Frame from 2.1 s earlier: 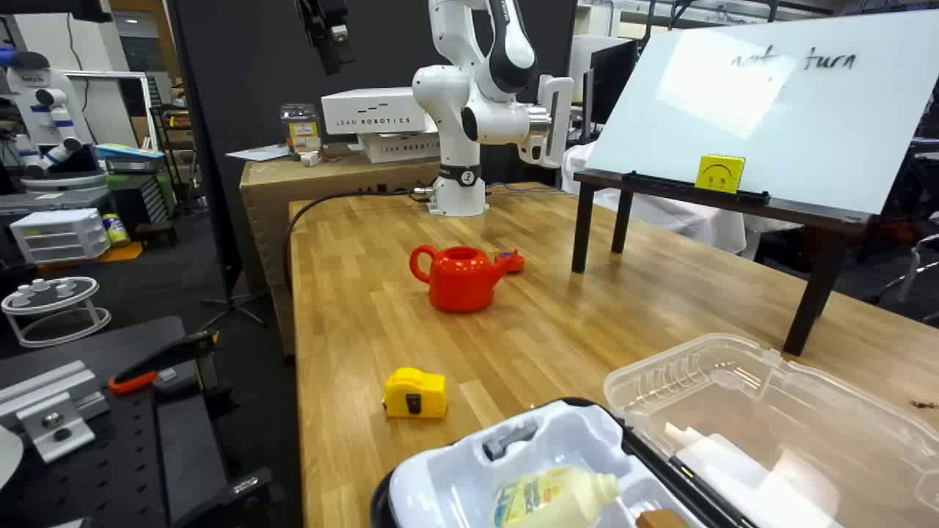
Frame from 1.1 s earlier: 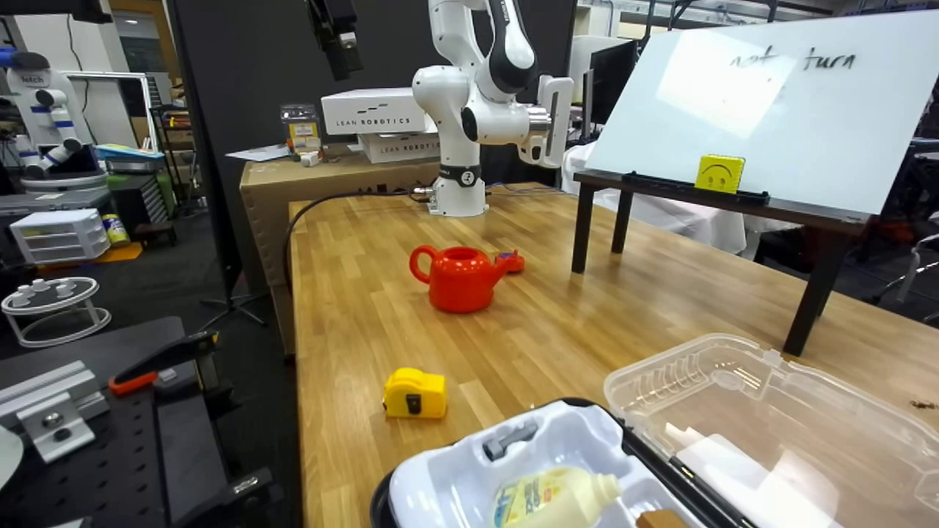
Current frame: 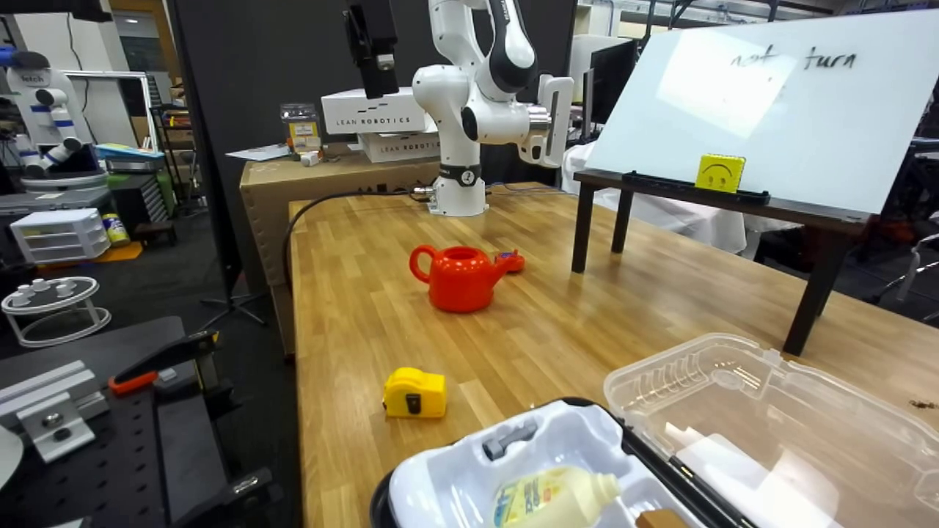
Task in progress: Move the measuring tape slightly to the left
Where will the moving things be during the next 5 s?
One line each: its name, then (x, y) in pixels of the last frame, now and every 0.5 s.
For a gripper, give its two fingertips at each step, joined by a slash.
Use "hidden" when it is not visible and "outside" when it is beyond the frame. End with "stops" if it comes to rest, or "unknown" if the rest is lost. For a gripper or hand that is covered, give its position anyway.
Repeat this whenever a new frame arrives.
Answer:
black robot gripper: (374, 97)/(390, 92) (402, 121)/(413, 115) (431, 146)/(436, 137) (453, 167)/(455, 157) (451, 174)/(453, 163) (449, 180)/(452, 169) (446, 197)/(451, 184) (428, 245)/(444, 228) (398, 278)/(426, 256) (388, 285)/(421, 260) (387, 293)/(423, 267)

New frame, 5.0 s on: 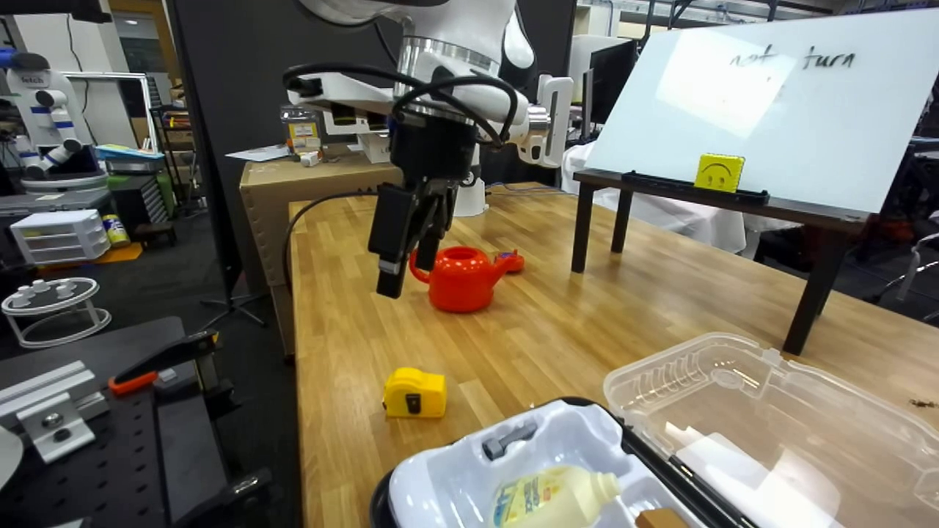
yellow measuring tape: (415, 395) (415, 395) (415, 395) (415, 395) (415, 393) (414, 391) (414, 389) (421, 378) (427, 363) (420, 338) (398, 316)
black robot gripper: (387, 293)/(423, 267) (394, 350)/(435, 311) (394, 359)/(435, 319) (394, 365)/(433, 324) (399, 375)/(432, 338) (409, 387)/(431, 357) (420, 399)/(430, 377) (431, 389)/(439, 370) (440, 373)/(446, 356) (432, 348)/(438, 333) (409, 324)/(416, 311)

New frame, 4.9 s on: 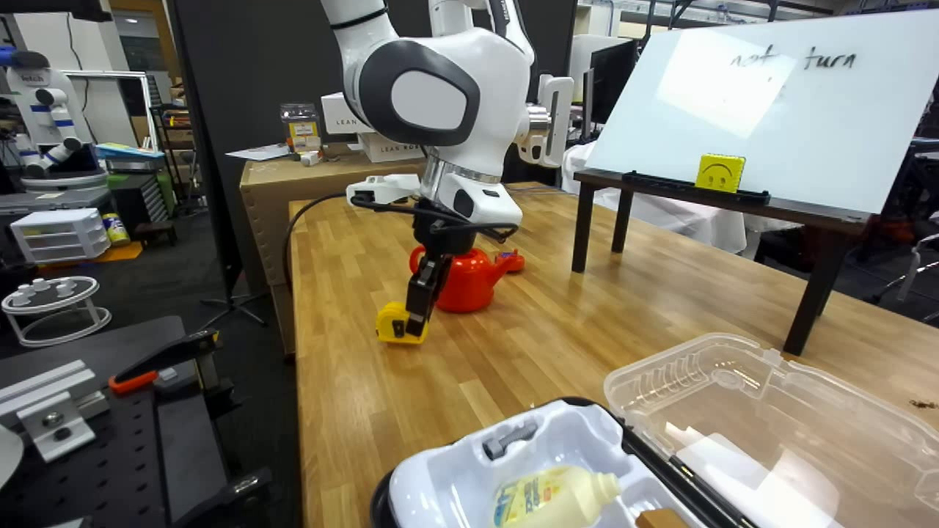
yellow measuring tape: (402, 324) (387, 294) (376, 276) (368, 269) (369, 277) (375, 291) (377, 297) (376, 297) (376, 298) (376, 298) hidden
black robot gripper: (414, 331)/(420, 318) (395, 303)/(404, 292) (380, 285)/(396, 279) (369, 277)/(387, 272) (368, 285)/(388, 280) (371, 300)/(393, 296) (373, 299)/(405, 292) (373, 289)/(420, 279) (360, 290)/(418, 273) (340, 295)/(406, 270) (344, 392)/(430, 339)

